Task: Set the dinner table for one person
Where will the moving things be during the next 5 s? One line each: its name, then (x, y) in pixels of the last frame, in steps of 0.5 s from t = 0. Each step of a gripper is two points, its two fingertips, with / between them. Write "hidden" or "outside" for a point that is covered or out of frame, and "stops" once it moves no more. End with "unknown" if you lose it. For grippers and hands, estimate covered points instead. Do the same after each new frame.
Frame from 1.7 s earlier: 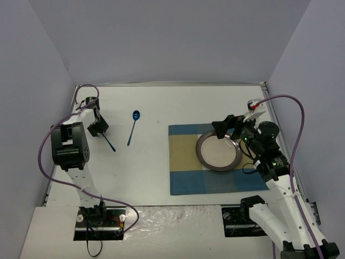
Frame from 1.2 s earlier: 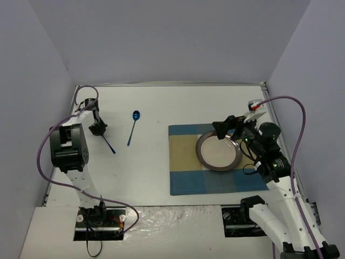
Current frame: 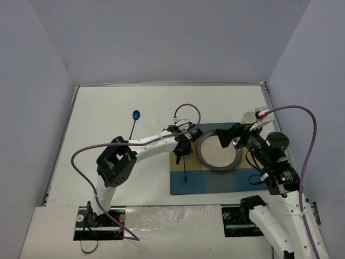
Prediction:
robot's left gripper: (184, 154)/(184, 154) (182, 156)/(182, 156) (182, 157)/(182, 157) (179, 157)/(183, 157) (151, 131)/(167, 132) (129, 111)/(144, 113) (126, 110)/(134, 110) (131, 111)/(137, 112) (133, 112)/(137, 112) (136, 114)/(138, 114) (138, 116)/(138, 116)
robot's right gripper: (216, 130)/(234, 125) (216, 133)/(233, 127) (216, 133)/(233, 128) (216, 134)/(233, 128) (216, 132)/(233, 127) (209, 134)/(226, 127) (207, 135)/(223, 127) stops

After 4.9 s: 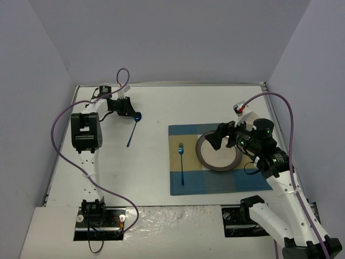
blue spoon: (134, 128) (139, 130) (158, 121) (172, 126) (179, 131) (181, 132) (181, 132) (203, 134) (226, 136) (246, 138) (253, 148)
robot's left gripper: (138, 116)/(138, 116) (139, 116)/(139, 116) (147, 102)/(147, 102) (164, 108)/(164, 108) (172, 113)/(172, 113) (174, 114)/(174, 114) (174, 114)/(174, 114) (168, 115)/(180, 117) (131, 110)/(150, 110) (111, 125)/(131, 126) (103, 127)/(124, 129)
robot's right gripper: (206, 136)/(221, 128) (206, 137)/(221, 129) (198, 136)/(213, 132) (179, 132)/(191, 128) (174, 126)/(182, 123) (176, 125)/(179, 123) (177, 124)/(177, 124) (181, 127)/(181, 127) (213, 127)/(213, 127) (245, 130)/(245, 130) (252, 143)/(252, 143)

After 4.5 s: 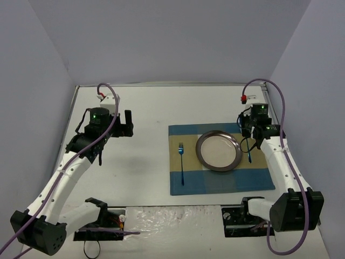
blue spoon: (246, 138) (253, 148) (255, 154) stops
robot's left gripper: (112, 124)/(132, 125) (103, 127)/(124, 129) (104, 127)/(125, 130) (104, 128)/(125, 130) (105, 128)/(125, 130) (105, 129)/(126, 131) (106, 129)/(126, 131) (106, 129)/(126, 132) (104, 129)/(125, 131) (78, 134)/(102, 133) (70, 153)/(94, 150)
robot's right gripper: (244, 130)/(244, 130) (252, 143)/(252, 143) (254, 148)/(254, 148) (253, 151)/(253, 151) (253, 150)/(253, 150) (253, 149)/(253, 149) (252, 149)/(253, 149) (253, 144)/(258, 144) (266, 107)/(288, 110) (282, 127)/(312, 133) (288, 147)/(317, 156)

